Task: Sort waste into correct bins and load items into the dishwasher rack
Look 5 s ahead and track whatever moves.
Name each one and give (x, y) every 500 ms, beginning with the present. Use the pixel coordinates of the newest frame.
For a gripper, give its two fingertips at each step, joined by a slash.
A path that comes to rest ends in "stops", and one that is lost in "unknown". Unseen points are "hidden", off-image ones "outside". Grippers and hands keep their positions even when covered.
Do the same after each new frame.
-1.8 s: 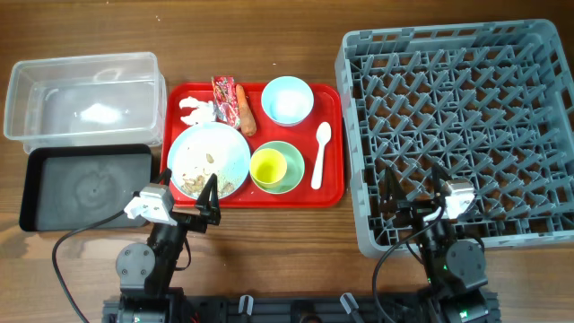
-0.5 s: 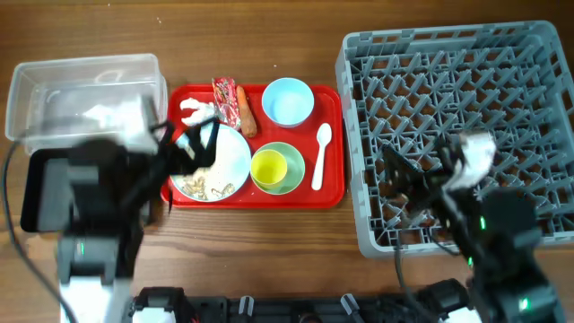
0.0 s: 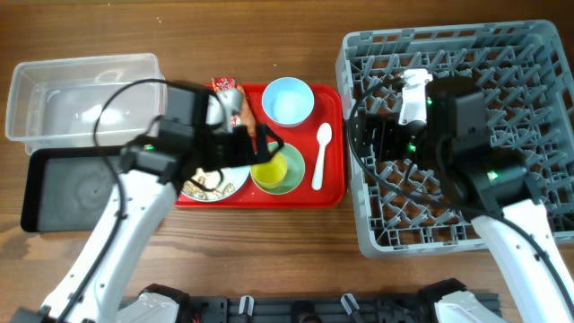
yellow cup: (268, 168) (268, 168) (273, 166) (276, 133) (279, 123) (281, 115) (280, 116) (279, 116) (337, 140) (398, 174) (394, 197)
robot's left gripper: (244, 151)/(281, 144) (232, 157)/(261, 154) (254, 166)/(254, 166) (258, 130)/(258, 130) (263, 119)/(263, 119) (270, 121)/(270, 121) (270, 119)/(270, 119) (270, 114)/(270, 114) (265, 111)/(263, 102) (246, 101)/(250, 90) (245, 105)/(251, 91)
robot's right gripper: (348, 123)/(393, 119) (348, 127)/(393, 127) (348, 126)/(393, 128) (343, 117)/(386, 117) (304, 118)/(324, 85) (283, 136)/(294, 103) (285, 134)/(292, 106) (283, 136)/(289, 116) (309, 127)/(321, 112) (393, 181)/(422, 188) (380, 192)/(426, 204)

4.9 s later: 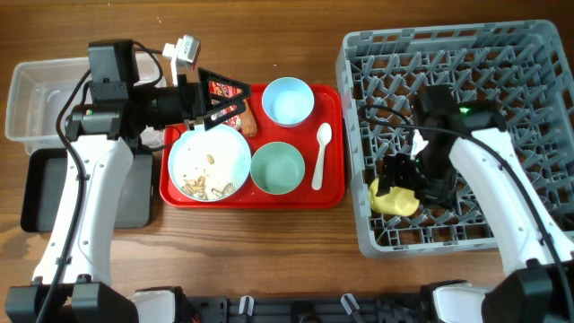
green bowl: (277, 168) (277, 168) (277, 168) (280, 166) (386, 113) (493, 64) (490, 76) (430, 74) (408, 83) hidden hidden
light blue bowl: (288, 101) (288, 101) (288, 101) (288, 101) (288, 101) (288, 101) (288, 101) (288, 101) (288, 101) (306, 86) (329, 66)
robot's left gripper: (245, 105)/(251, 91) (224, 96)/(230, 80) (126, 136)/(155, 102) (96, 149)/(129, 111) stops
robot's right gripper: (381, 194)/(424, 205) (328, 128)/(359, 127) (299, 160)/(320, 160) (303, 165)/(304, 165) (378, 89)/(379, 89) (531, 77)/(531, 77) (508, 88)/(509, 88) (420, 84)/(440, 79) (331, 80)/(357, 74) (301, 119)/(310, 120) (363, 70)/(363, 70)

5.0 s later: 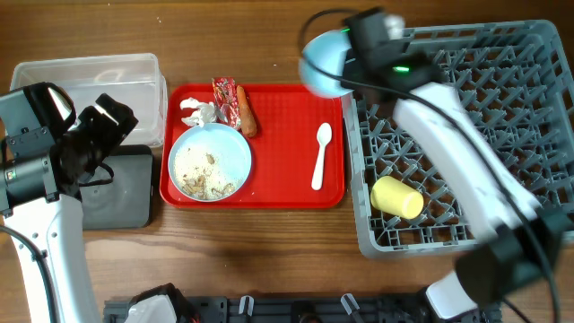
light blue bowl: (330, 65) hidden hidden (540, 103) (538, 101) (536, 103) (550, 100) (557, 91) (533, 82) (510, 79) (490, 79)
robot's right gripper: (378, 64)/(378, 64) outside (539, 92)/(546, 93) (475, 74)/(485, 73) (546, 86)/(563, 101) (543, 121)/(548, 129) outside outside (557, 101)/(557, 101) (465, 86)/(491, 85) (309, 136)/(332, 133)

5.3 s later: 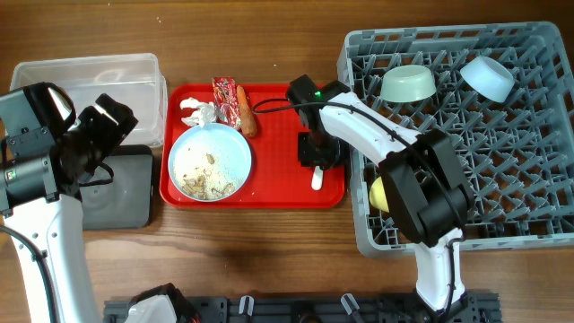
yellow cup: (395, 196) (395, 196) (395, 196) (395, 196) (395, 196) (394, 196) (386, 195) stops
white plastic spoon: (321, 154) (335, 119) (368, 97) (357, 117) stops
robot's right gripper: (312, 166)/(328, 166) (333, 128)/(334, 128) (371, 100)/(386, 99) (367, 94)/(422, 92) (457, 130)/(521, 138) (426, 172)/(454, 192) (444, 172)/(416, 197) (447, 171)/(417, 196) (394, 169)/(444, 162) (375, 208)/(417, 188) (375, 208)/(418, 188)

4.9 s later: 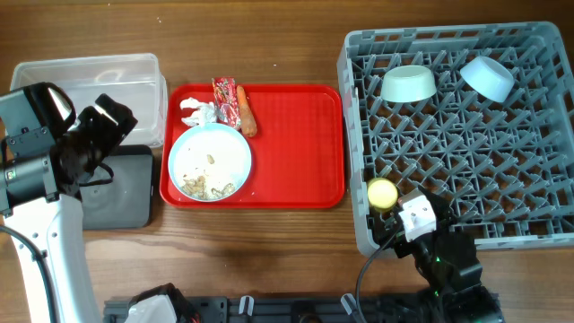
orange carrot: (246, 111) (246, 111) (246, 111) (246, 111) (246, 111) hidden hidden hidden hidden (114, 188) (114, 171)
robot's left gripper: (95, 149)/(128, 111) (95, 149)/(128, 111) (95, 149)/(128, 111) (95, 149)/(128, 111) (120, 107)/(149, 72) (251, 116)/(283, 106) (240, 117)/(273, 108) (242, 120)/(252, 117) (194, 139)/(204, 132) (98, 202)/(107, 178) (180, 148)/(206, 132)
robot's right gripper: (375, 208)/(417, 188) (371, 199)/(414, 175) (372, 180)/(420, 161) stops

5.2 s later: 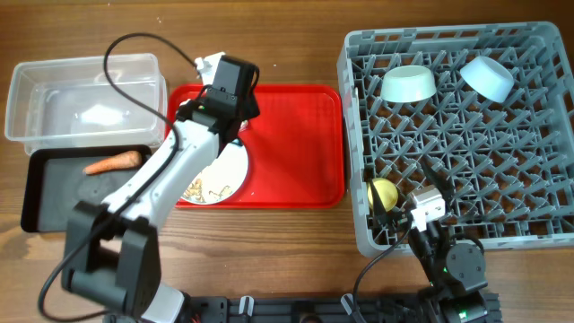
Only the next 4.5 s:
red snack wrapper: (228, 104) (191, 98) (153, 91) (123, 96) (118, 103) stops
crumpled white napkin: (200, 113) (200, 113) (200, 113) (200, 113) (203, 109) (158, 101) (109, 99) (106, 103) stops
robot's left gripper: (216, 103)/(244, 95) (226, 110)/(246, 104) (237, 80)/(237, 80) (120, 94)/(139, 69) (190, 105)/(218, 97) (165, 59)/(165, 59) (155, 97)/(183, 81) (244, 159)/(256, 159) (242, 153)/(248, 152) (240, 163)/(240, 163)

